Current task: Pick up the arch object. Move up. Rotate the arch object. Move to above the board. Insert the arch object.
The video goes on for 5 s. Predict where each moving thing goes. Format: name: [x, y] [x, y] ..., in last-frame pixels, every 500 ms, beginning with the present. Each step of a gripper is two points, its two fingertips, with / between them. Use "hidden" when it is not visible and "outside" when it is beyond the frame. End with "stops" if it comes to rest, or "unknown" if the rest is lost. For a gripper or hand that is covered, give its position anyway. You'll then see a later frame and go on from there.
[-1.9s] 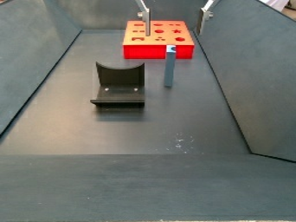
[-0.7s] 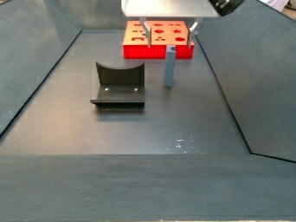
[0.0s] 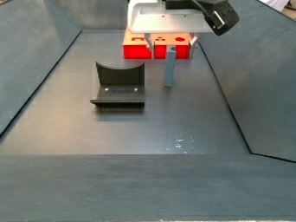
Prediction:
blue arch peg: [170, 66] [174, 65] [174, 67] [173, 65] [174, 55] [184, 35] [192, 18] [193, 14] [194, 9] stops
gripper: [156, 58]/[187, 58] [162, 60]/[181, 59] [165, 61]/[179, 60] [163, 60]/[177, 60] [163, 45]/[178, 45] [174, 28]/[191, 29] outside outside outside outside outside

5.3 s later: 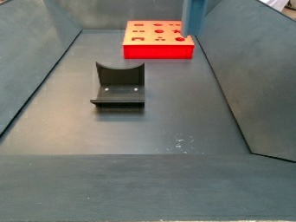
blue arch peg: [194, 7] [194, 7] [191, 31] [188, 56] [185, 74] stops
gripper: outside outside [189, 21]/[193, 28] [185, 47]/[188, 54] [183, 65]/[185, 72] [181, 62]/[186, 77] [182, 45]/[189, 62] [181, 38]/[195, 54] [176, 39]/[201, 53] [172, 41]/[205, 51] [170, 43]/[206, 48]

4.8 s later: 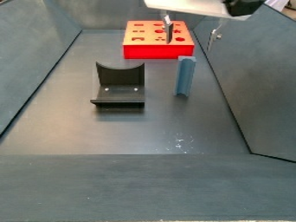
blue arch peg: [185, 76] [185, 76] [185, 76] [185, 76] [185, 71] [184, 51] [185, 22] [183, 2] hidden hidden hidden
gripper: [171, 42]/[206, 49] [170, 45]/[206, 47] [170, 52]/[206, 52] [169, 69]/[202, 69] [175, 68]/[190, 69] [174, 48]/[190, 49] [175, 20]/[194, 22] outside outside outside outside

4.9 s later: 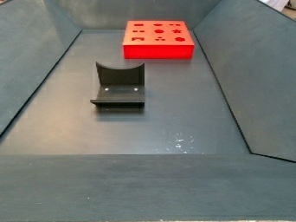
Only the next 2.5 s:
blue arch peg: hidden hidden hidden [134, 16] [136, 21] [137, 28]
gripper: outside outside [132, 3]/[143, 2] [127, 15]/[138, 14] [132, 21]/[143, 20] [130, 26]/[141, 25]

